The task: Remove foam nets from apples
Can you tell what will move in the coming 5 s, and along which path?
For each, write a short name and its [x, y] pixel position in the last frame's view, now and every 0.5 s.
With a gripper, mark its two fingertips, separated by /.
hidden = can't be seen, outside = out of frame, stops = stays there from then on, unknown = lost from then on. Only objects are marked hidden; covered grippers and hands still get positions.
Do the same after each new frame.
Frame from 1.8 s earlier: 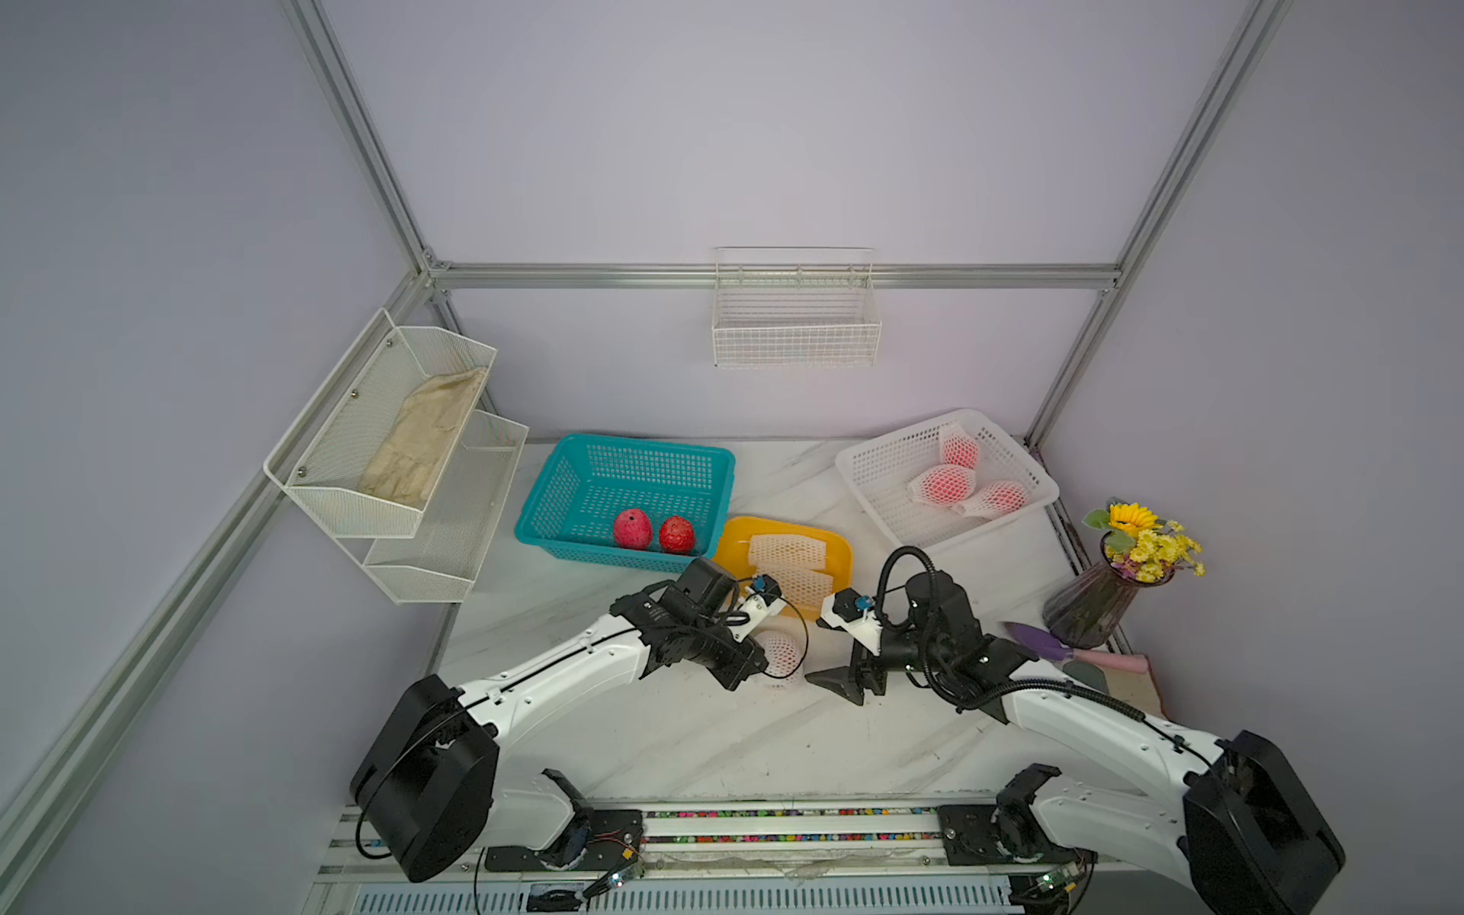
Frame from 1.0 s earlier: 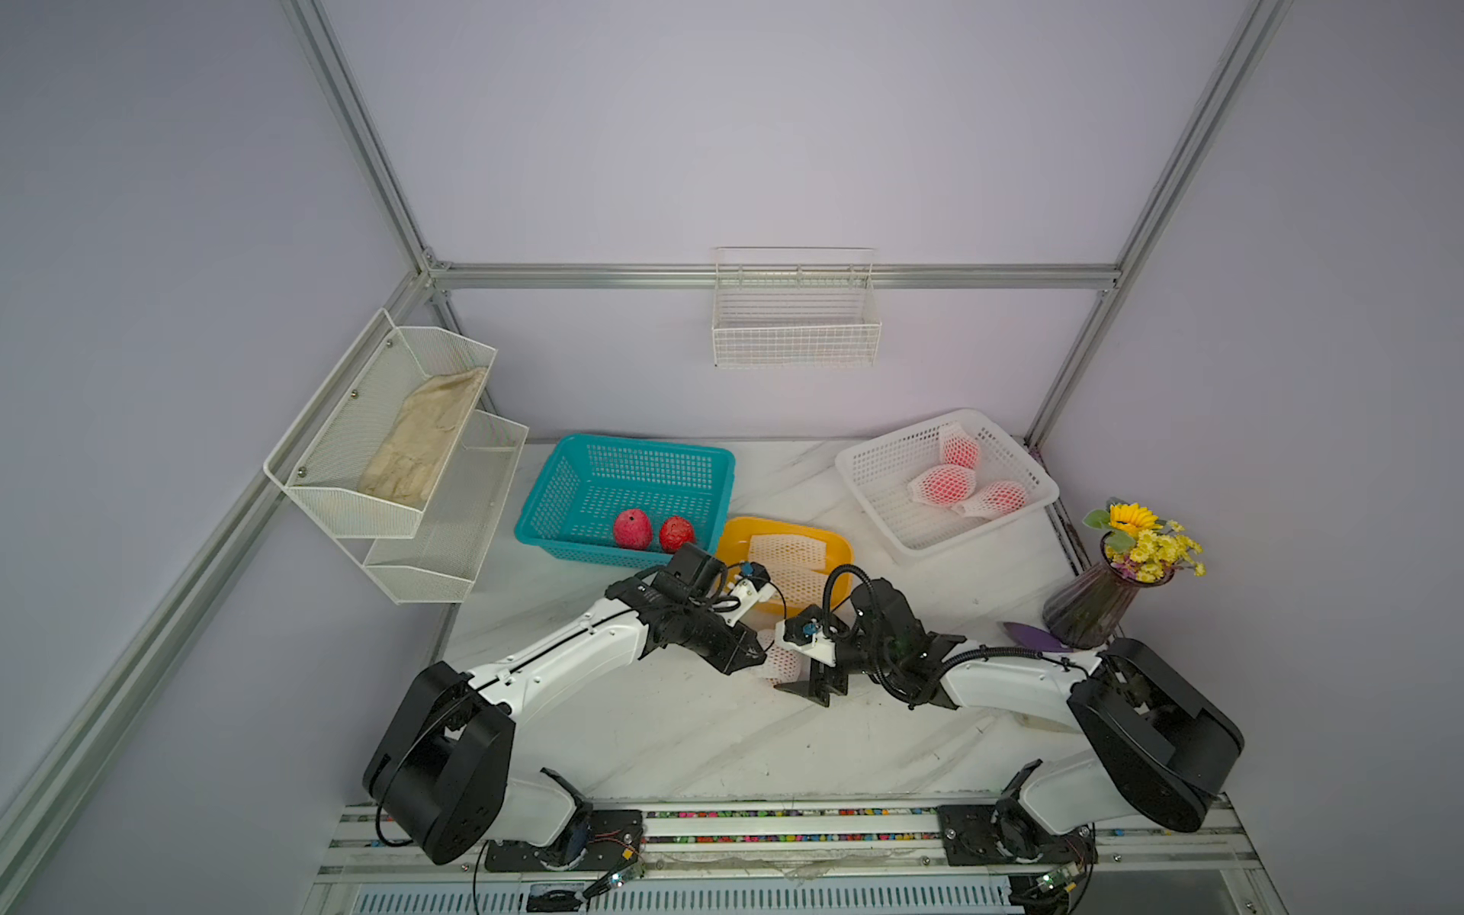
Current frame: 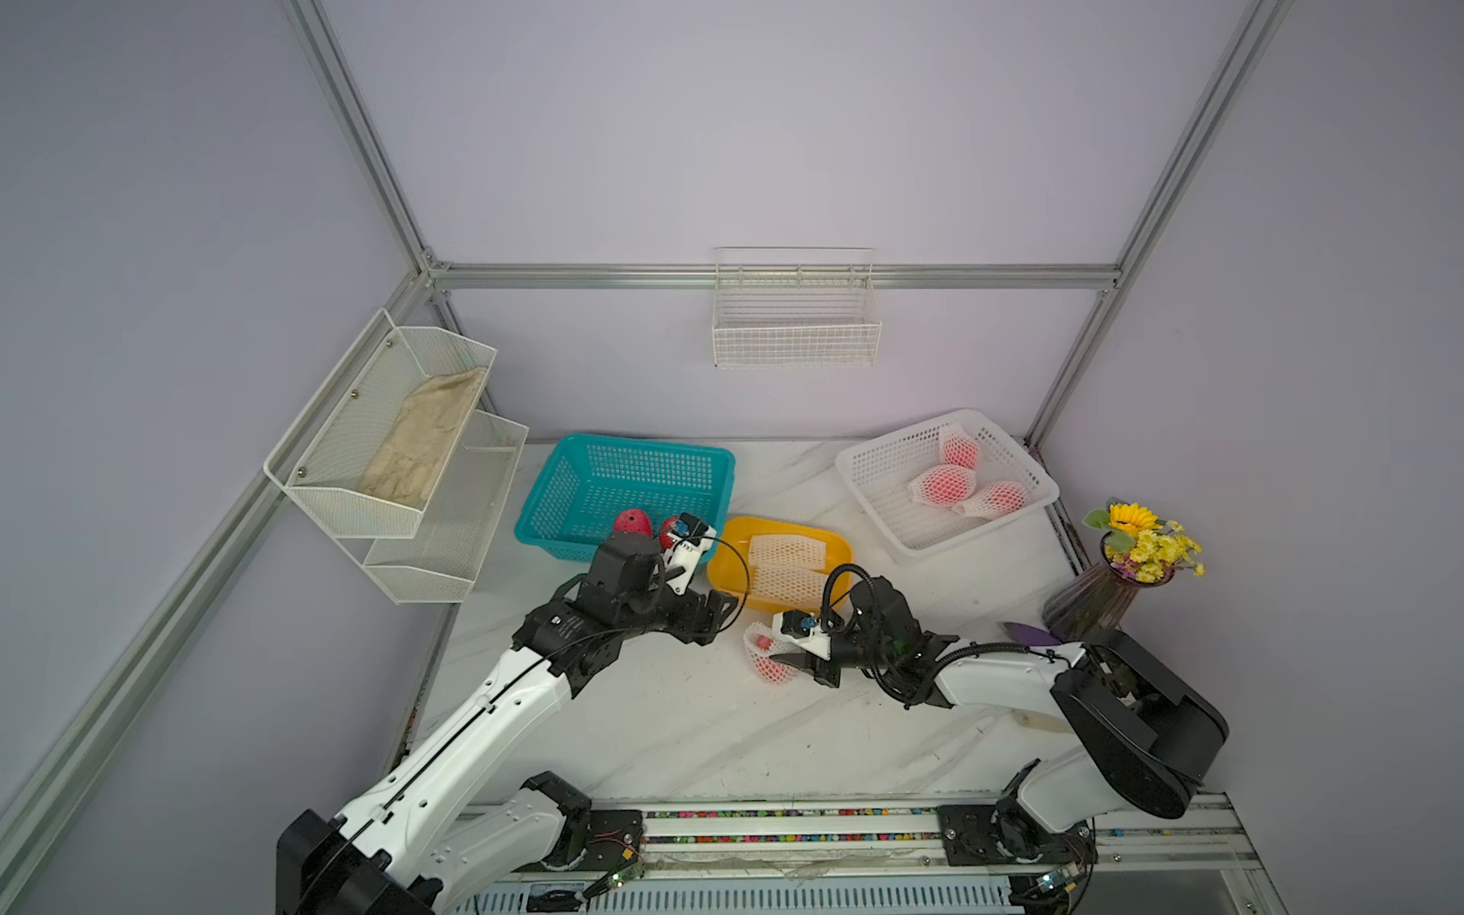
red apple: [775, 661] [775, 661] [776, 660] [777, 659] [778, 659] [778, 659] [778, 659] hidden [778, 668] [699, 515] [668, 483]
white foam net: [771, 652] [769, 647] [772, 619] [776, 591] [767, 568] [760, 569] [760, 572] hidden hidden [753, 574] [753, 574]
robot's left gripper: [695, 579]/[736, 603] [673, 588]/[717, 609] [669, 589]/[714, 609] [672, 584]/[716, 606] [656, 577]/[703, 600] [668, 587]/[719, 615] [739, 637]/[778, 676] [769, 638]/[801, 674] [774, 649]/[793, 674] [695, 517]/[725, 533] [648, 470]/[677, 473]
robot's right gripper: [771, 659]/[774, 636] [765, 643]/[767, 633] [768, 597]/[770, 590] [781, 536]/[786, 527] [768, 569]/[780, 545] [759, 565]/[783, 522] [859, 520]/[914, 487] [871, 547]/[925, 517] [868, 547]/[922, 517] [858, 544]/[910, 514] [850, 538]/[901, 511]

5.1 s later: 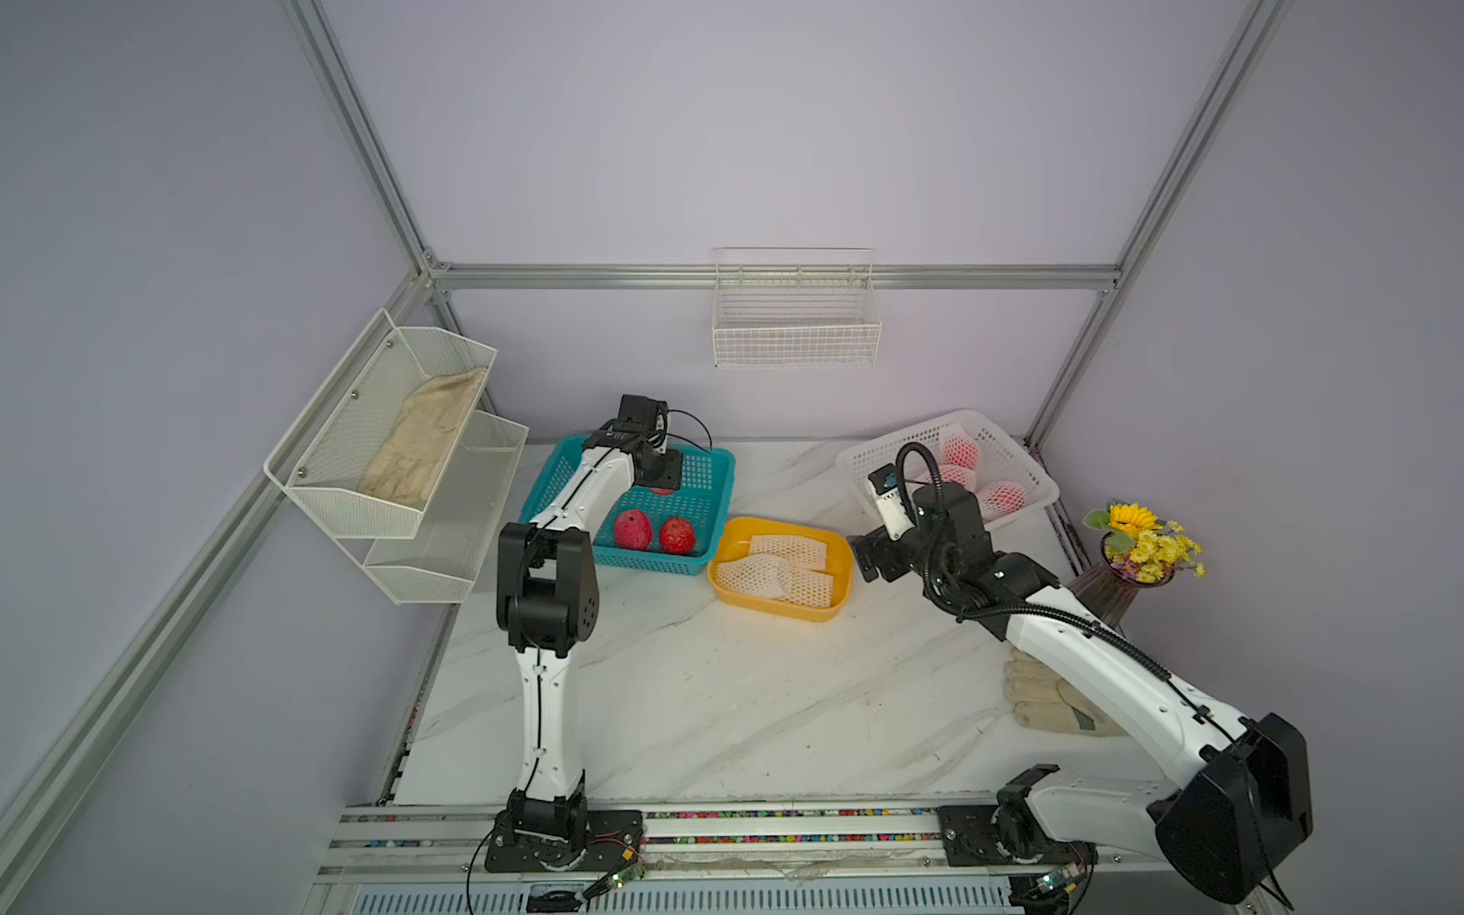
apple in foam net: [943, 485] [943, 485] hidden hidden hidden hidden hidden hidden [867, 501] [843, 548] [808, 619]
robot's left gripper: [652, 470]/[680, 473] [652, 491]/[690, 494] [646, 472]/[694, 476] [639, 456]/[691, 459] [645, 479]/[695, 479] [649, 488]/[698, 486] [647, 492]/[696, 490] [644, 494]/[694, 494] [638, 511]/[690, 511] [630, 540]/[684, 542] [642, 557]/[696, 559]
robot's right gripper: [850, 537]/[902, 510] [881, 510]/[930, 486] [919, 496]/[958, 463] [930, 504]/[958, 465] [936, 492]/[962, 454] [939, 489]/[964, 451] [937, 490]/[960, 460] [919, 474]/[954, 450] [871, 487]/[910, 467] [804, 610]/[823, 578] [780, 661]/[787, 627]

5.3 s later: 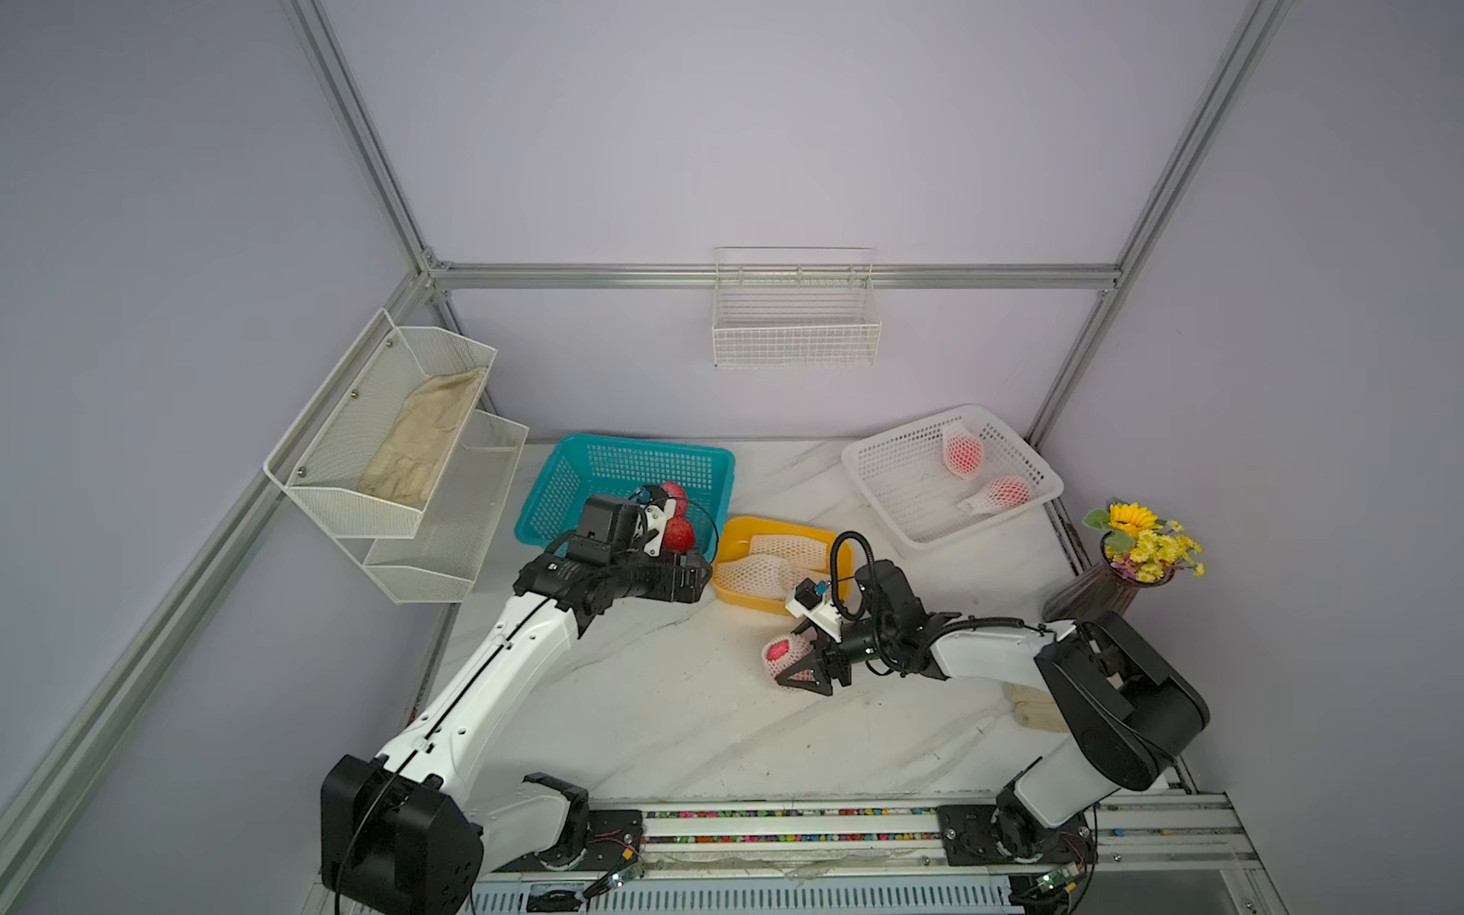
robot's left gripper: [657, 566]/[711, 572] [680, 584]/[733, 596] [680, 587]/[733, 599] [681, 587]/[734, 602] [684, 587]/[735, 606] [694, 593]/[744, 613] [708, 602]/[755, 625] [704, 600]/[752, 624] [698, 600]/[747, 625] [696, 608]/[745, 633] [700, 615]/[743, 637]
robot's right gripper: [779, 679]/[783, 647] [783, 682]/[785, 652] [789, 670]/[797, 636] [792, 655]/[809, 624] [797, 644]/[819, 617] [804, 644]/[828, 622] [795, 659]/[819, 634] [785, 664]/[800, 639] [783, 676]/[793, 650] [782, 666]/[797, 635] [784, 655]/[801, 620]

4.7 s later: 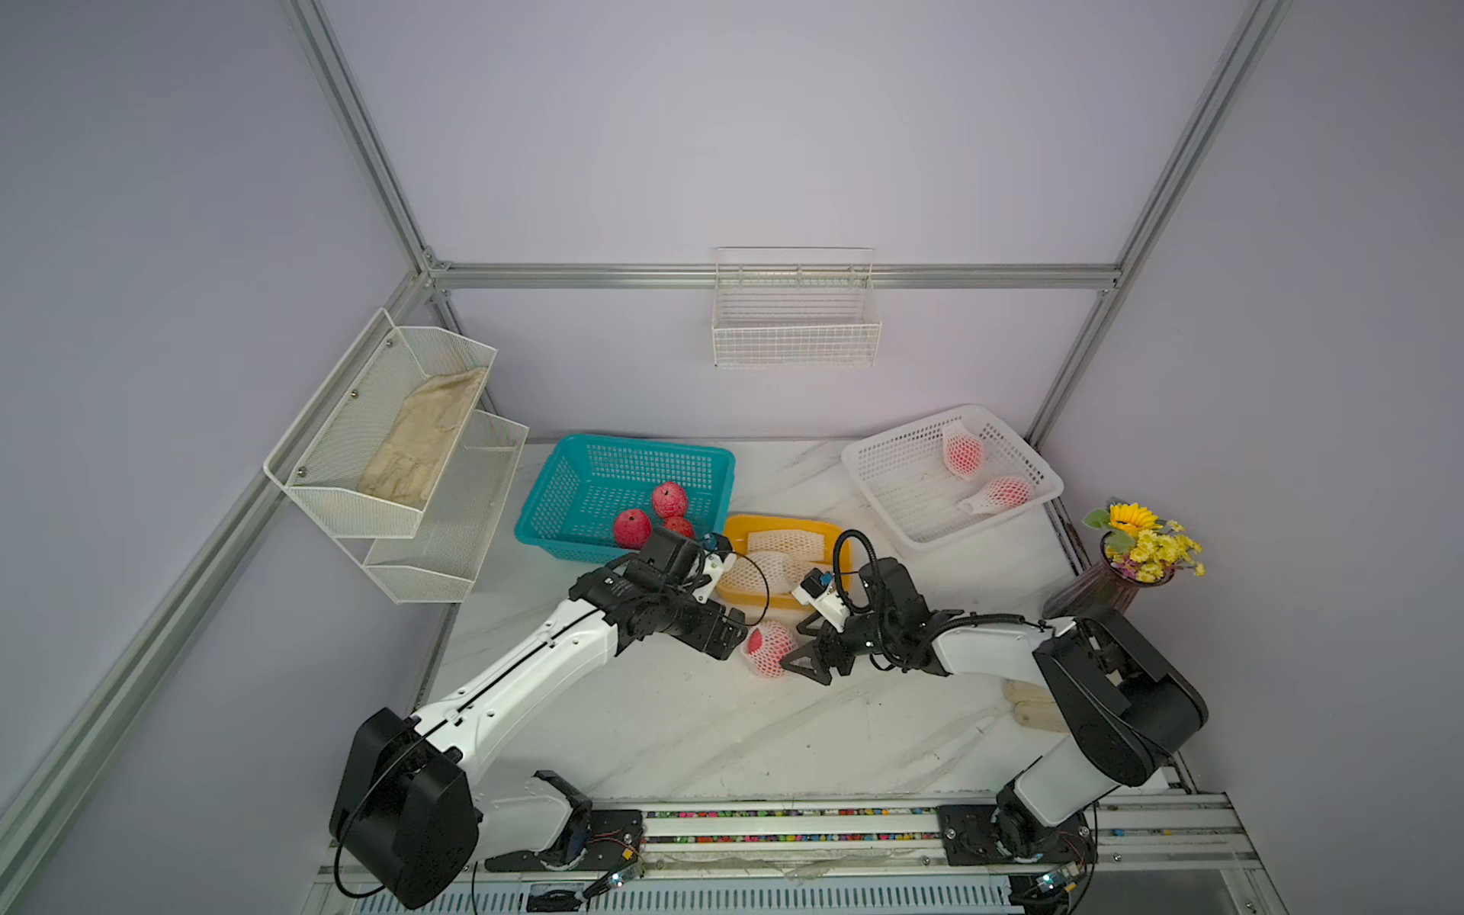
robot's left gripper: [698, 611]/[745, 635] [708, 623]/[747, 643] [722, 640]/[754, 659] [736, 656]/[749, 663] [750, 656]/[756, 659] [750, 660]/[755, 662] [750, 658]/[755, 660] [752, 654]/[755, 656] [754, 656]/[757, 658] [755, 658]/[758, 659] [728, 622]/[765, 644]
robot's right gripper: [782, 664]/[798, 632] [786, 647]/[804, 610] [796, 660]/[814, 620] [788, 679]/[801, 629] [775, 682]/[785, 627] [773, 676]/[779, 639] [762, 653]/[764, 638] [762, 663]/[768, 621] [772, 681]/[778, 634] [768, 662]/[771, 641] [768, 656]/[769, 649]

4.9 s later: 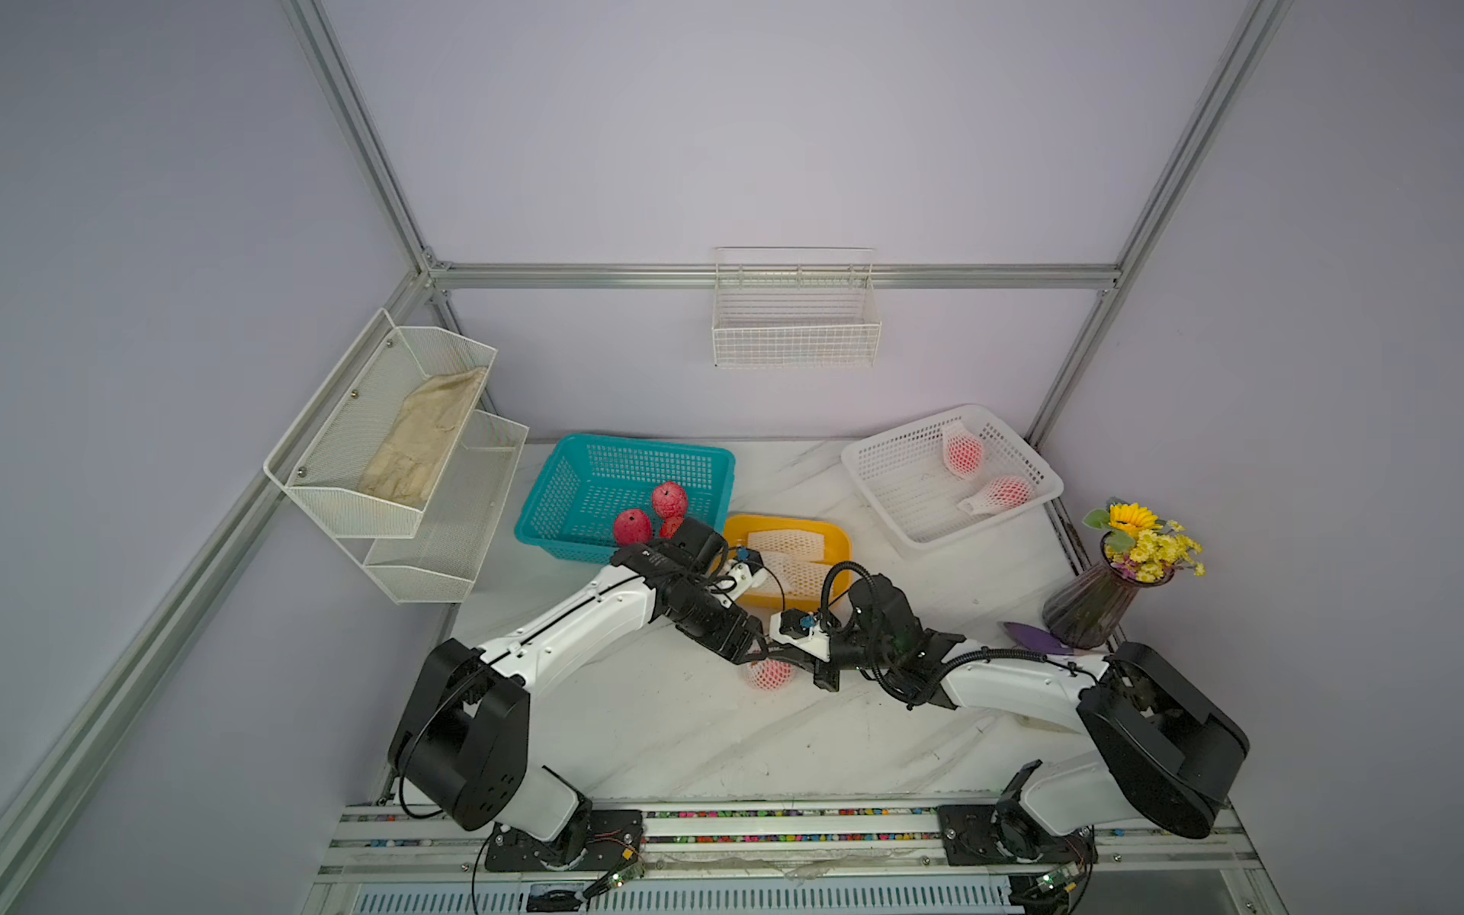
robot's left gripper: [734, 638]/[766, 655] [718, 620]/[753, 659] [742, 628]/[763, 673] [755, 638]/[766, 667] [756, 633]/[770, 669] [760, 640]/[768, 661] stops
robot's right gripper: [768, 657]/[769, 649] [766, 653]/[767, 648] [765, 643]/[765, 638] [762, 641]/[762, 636] [763, 640]/[764, 634] [765, 644]/[766, 638] [769, 644]/[775, 614] [791, 657]/[796, 615] [782, 654]/[783, 628] [774, 648]/[774, 644] [772, 649]/[772, 643]

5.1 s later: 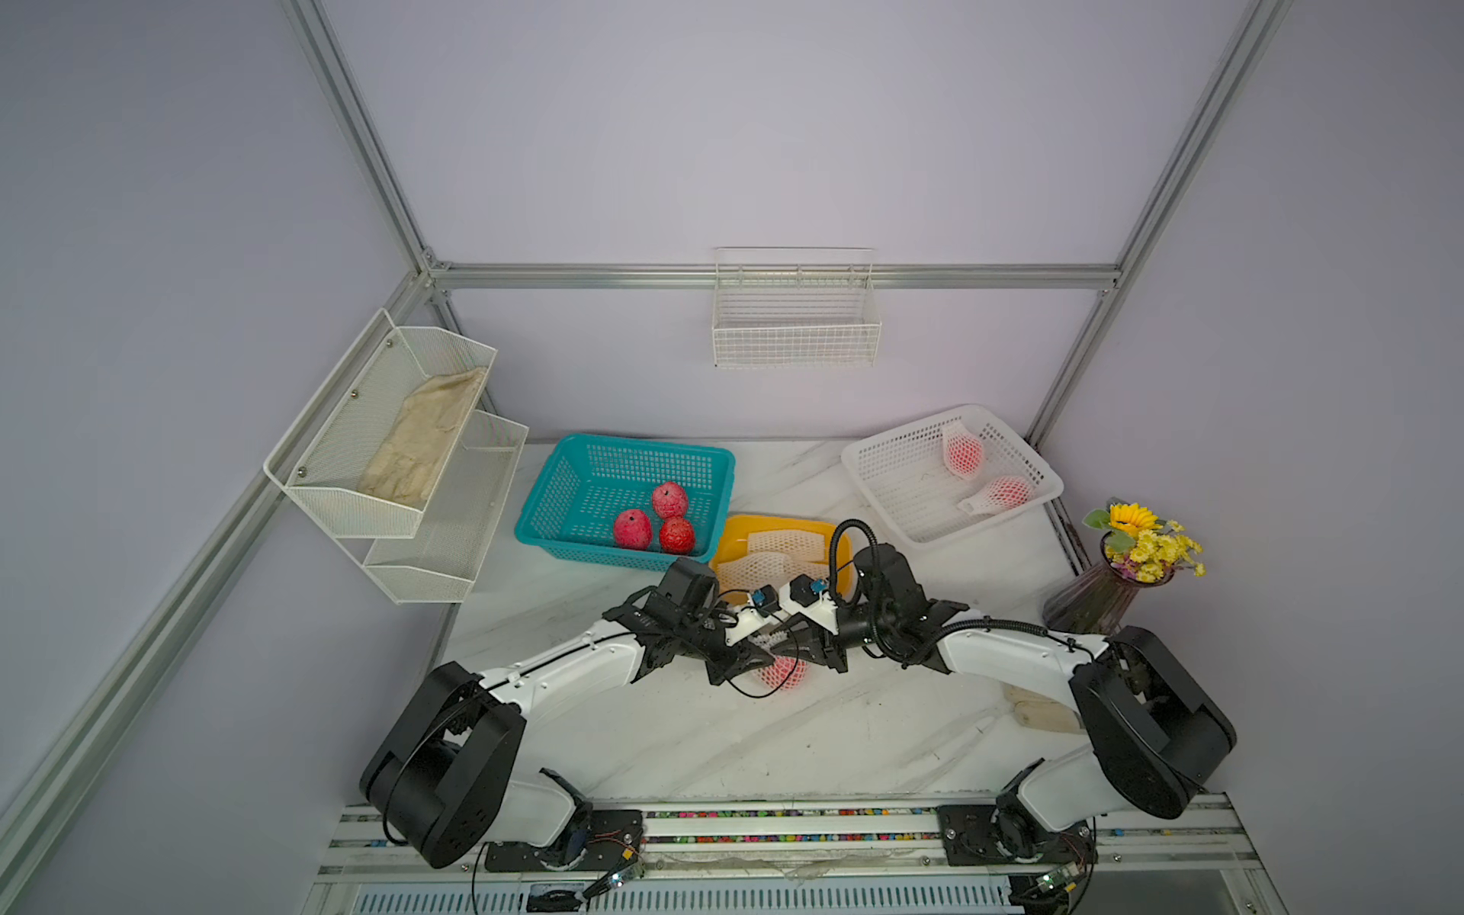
robot's left gripper: [767, 646]/[772, 661] [768, 638]/[771, 648] [768, 637]/[769, 643] [769, 637]/[770, 642] [759, 621]/[772, 659] [772, 630]/[776, 641] [773, 626]/[774, 629] [774, 624]/[775, 626] [753, 603]/[770, 637] [758, 629]/[764, 645] [768, 630]/[769, 632]

